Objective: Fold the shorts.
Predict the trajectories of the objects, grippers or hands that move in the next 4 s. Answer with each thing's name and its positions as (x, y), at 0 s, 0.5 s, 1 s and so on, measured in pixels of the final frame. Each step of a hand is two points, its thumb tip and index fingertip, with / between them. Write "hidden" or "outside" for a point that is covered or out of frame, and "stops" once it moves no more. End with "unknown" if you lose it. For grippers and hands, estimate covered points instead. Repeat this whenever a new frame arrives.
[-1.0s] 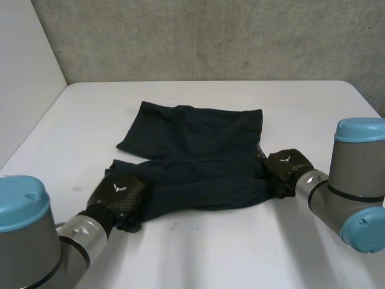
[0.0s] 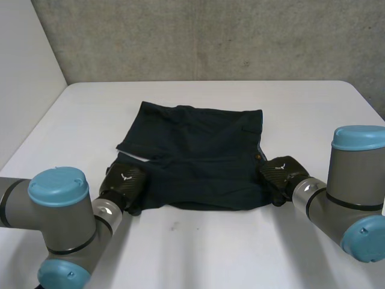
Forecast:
dark shorts: (194, 158) (195, 157) (193, 165) (197, 177) (200, 167) (202, 162) (202, 163) (216, 172) (224, 177)
left robot hand: (137, 212)/(146, 179) (131, 199)/(143, 167) (109, 225)/(125, 191) (118, 176)/(129, 146) (136, 132)/(143, 105) (142, 130)/(150, 82) (129, 172)/(135, 127) (124, 165)/(134, 110) (120, 161)/(134, 100)
right robot hand: (277, 202)/(260, 175) (277, 203)/(260, 175) (288, 213)/(266, 185) (287, 188)/(265, 165) (273, 140)/(260, 116) (281, 139)/(269, 93) (275, 195)/(261, 160) (280, 168)/(265, 141) (283, 152)/(268, 131)

